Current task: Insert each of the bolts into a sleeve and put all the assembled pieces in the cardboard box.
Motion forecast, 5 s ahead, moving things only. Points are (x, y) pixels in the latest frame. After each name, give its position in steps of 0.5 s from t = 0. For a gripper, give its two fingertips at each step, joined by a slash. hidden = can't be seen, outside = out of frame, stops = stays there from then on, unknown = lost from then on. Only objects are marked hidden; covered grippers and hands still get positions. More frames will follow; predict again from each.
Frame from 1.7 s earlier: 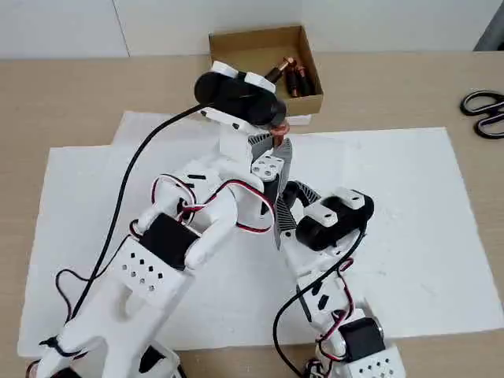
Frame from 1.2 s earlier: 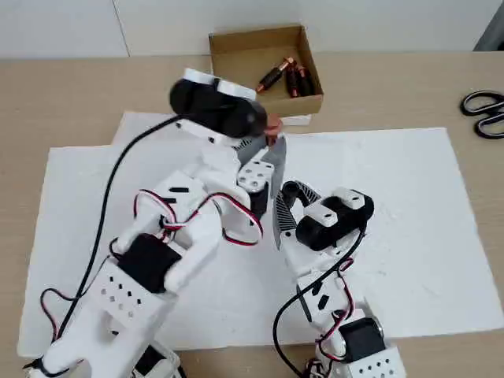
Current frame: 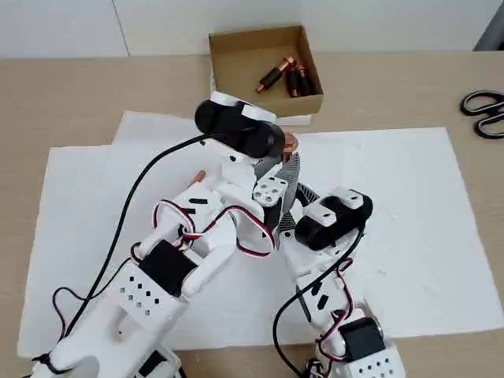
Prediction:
copper bolt: (287, 153) (290, 159) (292, 164) (292, 172) (290, 181) (288, 191) (287, 195) (287, 195) (292, 194) (329, 153) (306, 47)
black sleeve: (291, 194) hidden hidden hidden hidden hidden hidden (287, 198) (291, 197) (328, 157) (306, 51)
left gripper: (282, 152)/(297, 154) (284, 157)/(299, 160) (287, 161)/(301, 165) (287, 169)/(302, 172) (286, 179)/(301, 183) (284, 189)/(299, 194) (277, 189)/(293, 195) (265, 180)/(283, 189) (121, 150)/(153, 151) (9, 202)/(51, 198) (11, 209)/(54, 206)
right gripper: (280, 191)/(298, 183) (278, 192)/(297, 184) (277, 193)/(296, 185) (277, 193)/(295, 185) (277, 193)/(295, 185) (277, 194)/(295, 186) (276, 194)/(295, 186) (276, 194)/(295, 185) (280, 189)/(299, 183) (315, 145)/(338, 140) (285, 44)/(303, 40)

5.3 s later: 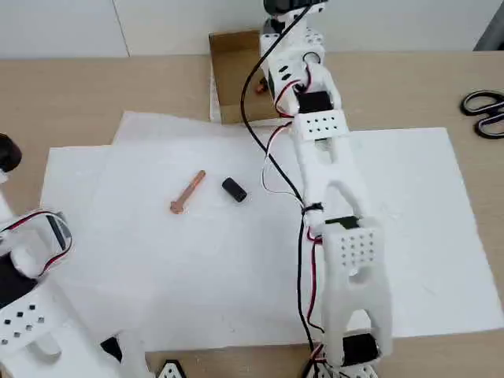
left gripper: (14, 217)/(58, 213) (24, 219)/(67, 212) (30, 220)/(71, 211) (30, 220)/(70, 211) (30, 223)/(71, 214) (31, 232)/(72, 221) (31, 241)/(73, 228) (31, 246)/(74, 233) (31, 245)/(74, 232) (21, 250)/(62, 235) (18, 251)/(57, 234)
right gripper: (271, 43)/(287, 40) (269, 46)/(299, 41) (277, 33)/(318, 28) (327, 11)/(380, 4) (378, 39)/(443, 30) (367, 113)/(428, 106) (356, 188)/(413, 181) (349, 229)/(407, 223) (330, 212)/(393, 199) (278, 194)/(324, 175) (235, 189)/(270, 169)

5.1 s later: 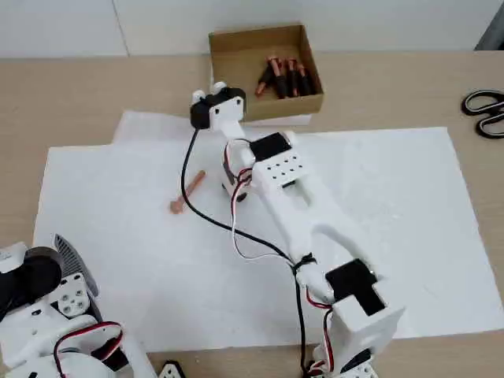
black sleeve: (234, 189) (234, 189) (234, 189) (234, 189) (238, 188) (250, 190) (271, 179) (281, 194) (283, 194) (284, 194) (289, 178)
left gripper: (17, 250)/(56, 234) (17, 250)/(56, 234) (17, 250)/(56, 234) (17, 250)/(56, 234) (17, 250)/(57, 234) (17, 250)/(57, 234) (17, 250)/(57, 234) (17, 250)/(57, 234) (17, 250)/(57, 234) (17, 250)/(57, 234) (16, 240)/(56, 228)
right gripper: (227, 188)/(261, 169) (219, 188)/(251, 169) (216, 191)/(246, 173) (220, 189)/(241, 177) (227, 185)/(241, 177) (240, 183)/(254, 178) (261, 174)/(276, 169) (272, 189)/(287, 185) (274, 189)/(288, 185) (276, 189)/(290, 185) (281, 173)/(295, 169)

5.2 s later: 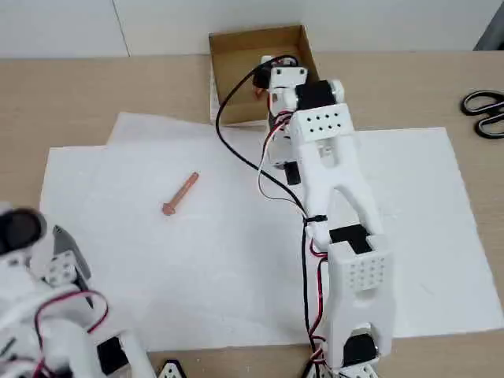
copper bolt: (180, 194) (180, 194) (180, 194) (180, 194) (180, 194) (180, 194) (186, 191) (212, 158) (208, 179) (204, 199) (203, 203)
black sleeve: (291, 172) (309, 176) (311, 180) (311, 181) (311, 181) (316, 180) stops
left gripper: (16, 236)/(56, 226) (91, 167)/(135, 169) (152, 170)/(187, 186) (169, 173)/(199, 191) (167, 179)/(195, 197) (167, 187)/(189, 206) (178, 191)/(187, 200) (200, 157)/(204, 167) (194, 174)/(196, 186) (188, 192)/(189, 204) (171, 156)/(184, 164)
right gripper: (283, 166)/(298, 163) (300, 169)/(315, 167) (302, 173)/(318, 171) (302, 174)/(318, 172) (302, 174)/(318, 172) (307, 173)/(323, 172) stops

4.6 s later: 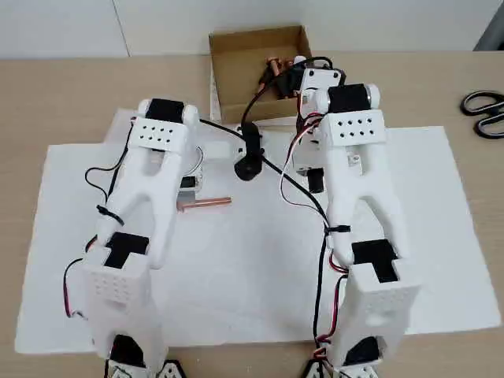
copper bolt: (203, 203) (203, 203) (203, 203) (203, 203) (203, 203) (203, 203) (202, 206) (199, 212) (198, 212) (201, 195) (203, 183)
left gripper: (187, 195)/(187, 208) (164, 149)/(182, 152) (158, 154)/(177, 138) (181, 178)/(194, 152) (193, 199)/(205, 171) (194, 215)/(204, 186) (193, 219)/(201, 195) (189, 219)/(195, 203) (187, 215)/(192, 205) (191, 193)/(198, 186) (193, 178)/(203, 173)

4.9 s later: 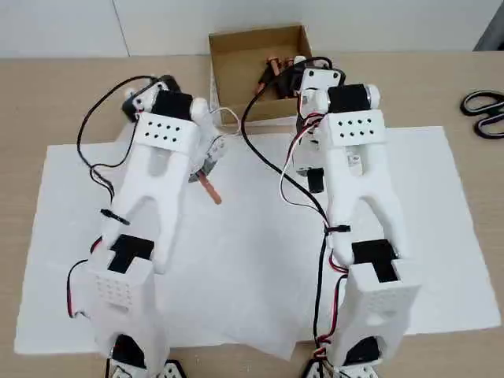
copper bolt: (204, 181) (198, 192) (193, 203) (191, 207) (193, 206) (194, 205) (187, 176) (154, 164) (136, 166) (136, 183) (142, 191)
black sleeve: (316, 180) (316, 180) (316, 180) (316, 180) (316, 180) (316, 180) (314, 176) hidden (357, 144) (325, 148) (305, 152)
left gripper: (194, 176)/(203, 170) (192, 184)/(202, 182) (190, 192)/(201, 194) (189, 196)/(200, 200) (190, 197)/(201, 201) (191, 198)/(202, 202) (184, 167)/(195, 171) (150, 153)/(162, 157) (131, 157)/(143, 160) (131, 173)/(144, 176) (137, 181)/(150, 184)
right gripper: (307, 173)/(323, 172) (307, 173)/(323, 172) (307, 173)/(323, 172) (307, 173)/(323, 172) (307, 173)/(323, 172) (307, 173)/(323, 172) (312, 161)/(329, 159) (341, 130)/(362, 129) (342, 133)/(370, 132) (313, 138)/(335, 135) (293, 144)/(313, 141)

